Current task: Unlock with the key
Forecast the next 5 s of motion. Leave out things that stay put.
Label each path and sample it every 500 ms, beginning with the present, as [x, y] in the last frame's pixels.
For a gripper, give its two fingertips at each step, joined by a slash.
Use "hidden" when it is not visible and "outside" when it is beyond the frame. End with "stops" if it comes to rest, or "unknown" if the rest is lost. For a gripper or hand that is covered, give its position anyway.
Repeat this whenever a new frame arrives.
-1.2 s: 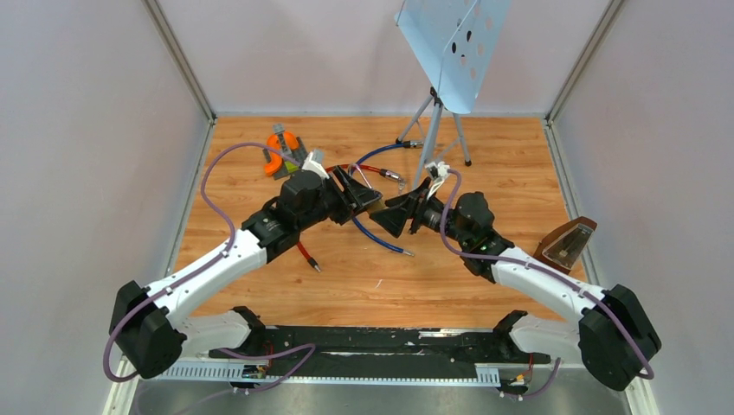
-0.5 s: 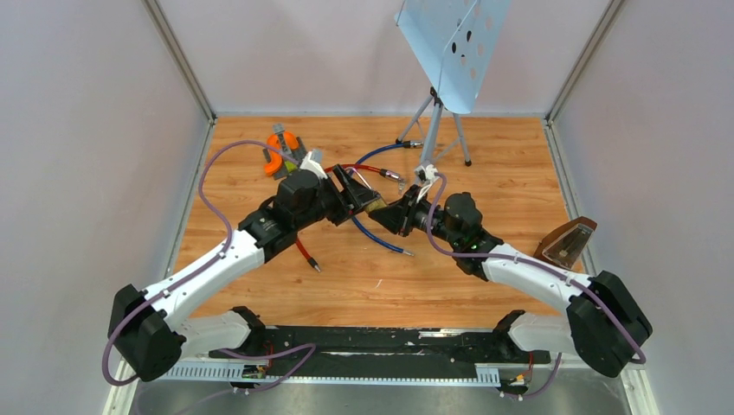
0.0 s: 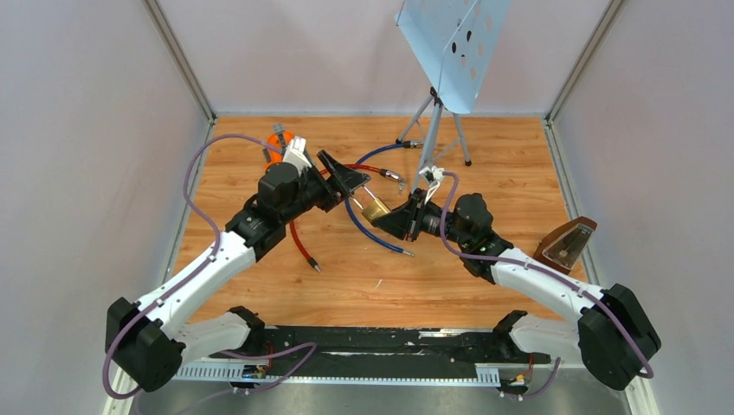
brass padlock: [372, 206] [380, 206] [389, 217] hidden hidden hidden [370, 214] [374, 220] [379, 228] [375, 238] [362, 237]
robot's left gripper: [353, 189]/[368, 176] [358, 195]/[366, 188] [363, 212]/[374, 203] [306, 209]/[331, 193] [315, 221]/[338, 207] [338, 198]/[352, 189] [342, 206]/[354, 194] [342, 208]/[351, 199] [347, 207]/[348, 207] [334, 235]/[341, 230] [321, 249]/[342, 234]
robot's right gripper: [373, 220]/[375, 218] [381, 222]/[383, 220] [392, 233]/[395, 230] [405, 236]/[408, 234] [380, 238]/[383, 236] [371, 231]/[373, 229] [372, 235]/[375, 233] [371, 230]/[373, 229] [382, 234]/[385, 232] [384, 257]/[387, 255] [371, 255]/[374, 253]

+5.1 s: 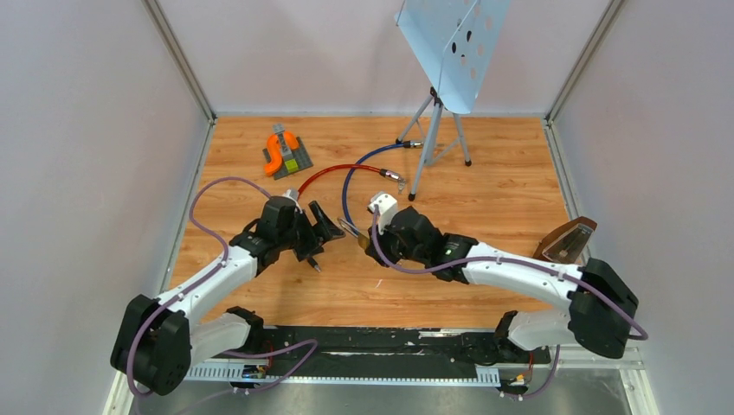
brass padlock: [359, 237] [359, 228] [360, 228] [361, 231] [365, 236] [391, 225] hidden [391, 232] stops
robot's left gripper: [323, 248]/[343, 233] [334, 224]/[347, 211] [341, 216]/[347, 208] [340, 219]/[340, 219] [347, 223]/[347, 223] [370, 212]/[370, 212] [359, 224]/[359, 224] [366, 217]/[379, 212] [314, 171]/[346, 164] [185, 187]/[226, 173] [183, 198]/[223, 181]
robot's right gripper: [368, 250]/[371, 248] [364, 245]/[366, 243] [359, 243]/[361, 242] [371, 245]/[374, 243] [382, 245]/[385, 243] [408, 234]/[411, 232] [377, 255]/[403, 235] [417, 211]/[449, 207] [479, 191]/[517, 198] [516, 192]/[557, 202] [518, 195]/[561, 206]

